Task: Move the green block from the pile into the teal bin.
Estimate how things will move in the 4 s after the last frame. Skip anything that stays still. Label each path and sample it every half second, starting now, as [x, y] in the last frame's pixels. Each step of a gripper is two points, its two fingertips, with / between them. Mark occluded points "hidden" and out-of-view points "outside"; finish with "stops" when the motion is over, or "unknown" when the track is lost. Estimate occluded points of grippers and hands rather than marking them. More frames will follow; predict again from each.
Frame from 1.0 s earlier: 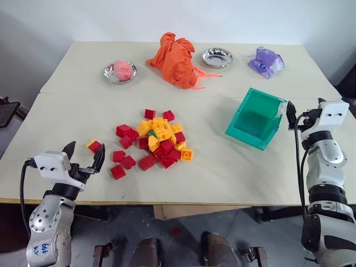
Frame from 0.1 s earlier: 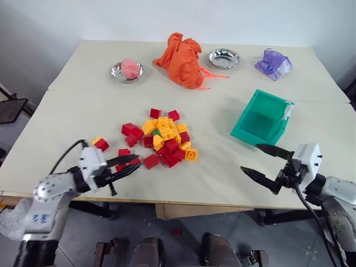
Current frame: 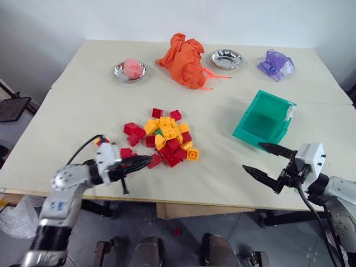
green block: [160, 133] hidden [168, 133] [165, 134] [161, 134] [158, 135] [164, 125] [215, 95] [266, 106]
long yellow brick: [168, 131] [170, 116] [178, 90] [175, 90] [170, 90] [166, 90] [162, 89] [166, 89] [162, 90]
long yellow brick: [166, 123] [168, 120] [165, 117] [161, 117] [157, 117] [154, 118] [150, 118] [154, 117] [151, 118]
sloped yellow block: [151, 127] [149, 120] [139, 117] [136, 118] [131, 119] [128, 119] [124, 120] [128, 120] [125, 121]
small yellow block: [160, 142] hidden hidden [148, 136] [144, 137] [141, 138] stops
left gripper: [151, 157]/[152, 160] [182, 126]/[183, 128] [170, 132]/[171, 135] [141, 140]/[144, 146] [121, 135]/[133, 156] [110, 149]/[123, 170] [114, 147]/[128, 169] [142, 135]/[155, 160] [162, 126]/[172, 150]
right gripper: [242, 165]/[258, 144] [240, 161]/[258, 140] [235, 163]/[252, 142] [230, 163]/[245, 142] [187, 146]/[200, 123] [155, 142]/[160, 125] [158, 129]/[163, 118] [209, 97]/[222, 87] [263, 94]/[279, 86]

